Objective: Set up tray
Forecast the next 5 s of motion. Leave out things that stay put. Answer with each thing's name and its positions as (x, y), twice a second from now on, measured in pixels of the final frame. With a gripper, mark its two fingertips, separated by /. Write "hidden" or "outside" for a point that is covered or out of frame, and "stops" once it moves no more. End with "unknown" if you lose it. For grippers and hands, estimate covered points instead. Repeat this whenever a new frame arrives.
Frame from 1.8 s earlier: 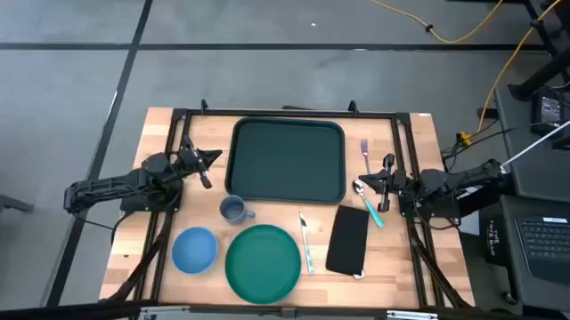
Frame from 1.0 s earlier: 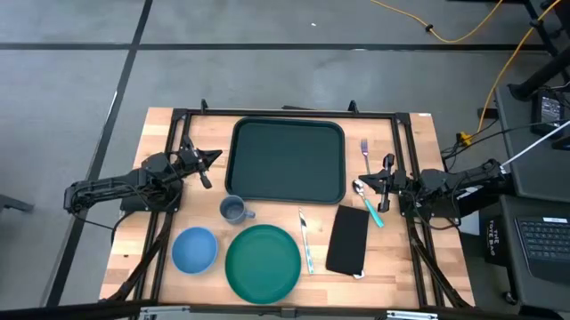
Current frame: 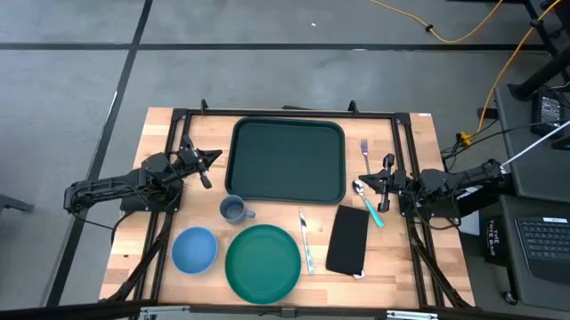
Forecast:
robot's left gripper: (222, 151)/(222, 151) (222, 151)/(222, 151) (222, 151)/(222, 151) (222, 151)/(222, 151) (222, 151)/(222, 151) (222, 151)/(222, 151) (222, 151)/(222, 151) (222, 151)/(222, 151) (225, 162)/(225, 162) (230, 176)/(230, 176) (237, 187)/(237, 187)

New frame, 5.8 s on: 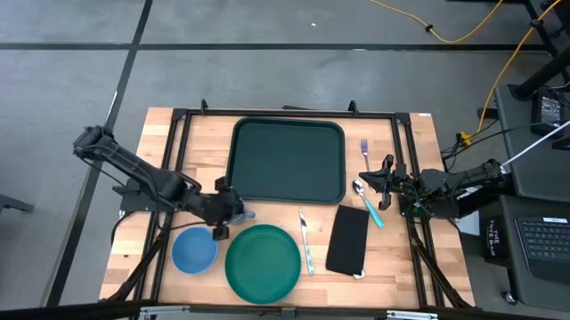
gray-blue mug: (234, 210) (234, 210) (234, 210) (234, 210) (234, 210) (234, 210) (234, 210) (234, 208) (238, 201) (246, 178) (251, 156)
robot's left gripper: (244, 212)/(244, 212) (238, 219)/(238, 220) (239, 218)/(239, 221) (232, 217)/(232, 225) (234, 218)/(234, 227) (233, 221)/(233, 228) (232, 221)/(232, 223) (234, 222)/(234, 222) (236, 215)/(236, 215) (244, 193)/(244, 193) (253, 160)/(253, 160)

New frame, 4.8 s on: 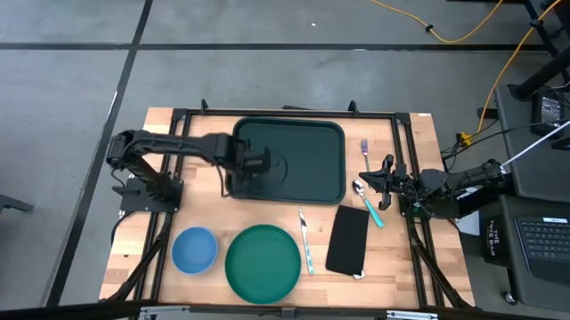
gray-blue mug: (250, 164) (252, 143) (252, 140) (252, 136) (253, 132) (254, 127) stops
robot's left gripper: (250, 171)/(250, 172) (250, 147)/(250, 148) (250, 146)/(250, 147) (251, 145)/(251, 145) (252, 136)/(252, 136) (253, 132)/(253, 132) (253, 131)/(253, 131) (254, 134)/(254, 134) (254, 132)/(254, 133) (254, 127)/(254, 131) (255, 121)/(255, 126)

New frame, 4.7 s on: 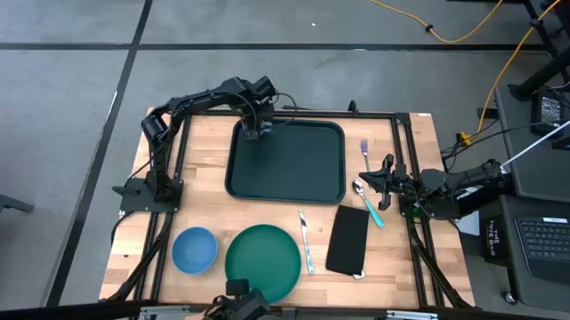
robot's left gripper: (257, 124)/(257, 129) (253, 123)/(253, 127) (260, 126)/(260, 127) (268, 159)/(268, 159) (270, 189)/(270, 189) (270, 209)/(270, 209) (272, 226)/(271, 226) (263, 250)/(263, 250) (265, 279)/(265, 279) (265, 301)/(265, 301) (262, 301)/(262, 301)

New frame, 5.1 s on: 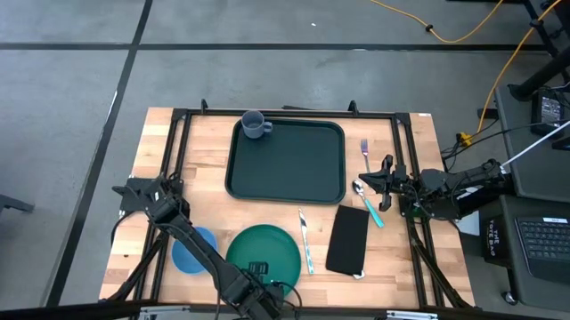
green plate: (263, 264) (263, 264) (263, 264) (263, 264) (263, 264) (263, 263) (263, 257) (263, 256) (262, 257) (265, 250) (268, 242)
robot's left gripper: (263, 300)/(262, 301) (264, 294)/(263, 304) (262, 297)/(260, 308) (261, 298)/(259, 309) (261, 297)/(259, 308) (260, 293)/(259, 303) (260, 287)/(258, 297) (259, 291)/(259, 294) (256, 298)/(256, 298) (256, 291)/(256, 291) (255, 278)/(255, 278)

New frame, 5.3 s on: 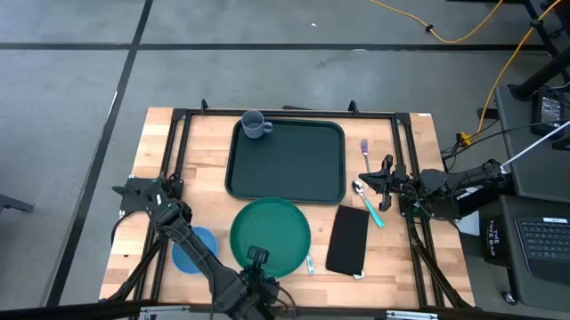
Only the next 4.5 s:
green plate: (270, 237) (269, 218) (268, 199) (270, 186) (272, 174) (270, 170) (269, 166) stops
robot's left gripper: (259, 274)/(259, 274) (266, 254)/(266, 254) (264, 235)/(263, 235) (261, 218)/(261, 218) (264, 204)/(264, 204) (262, 199)/(262, 199) (262, 194)/(262, 194) (262, 193)/(262, 194) (260, 193)/(259, 198) (250, 196)/(250, 200)

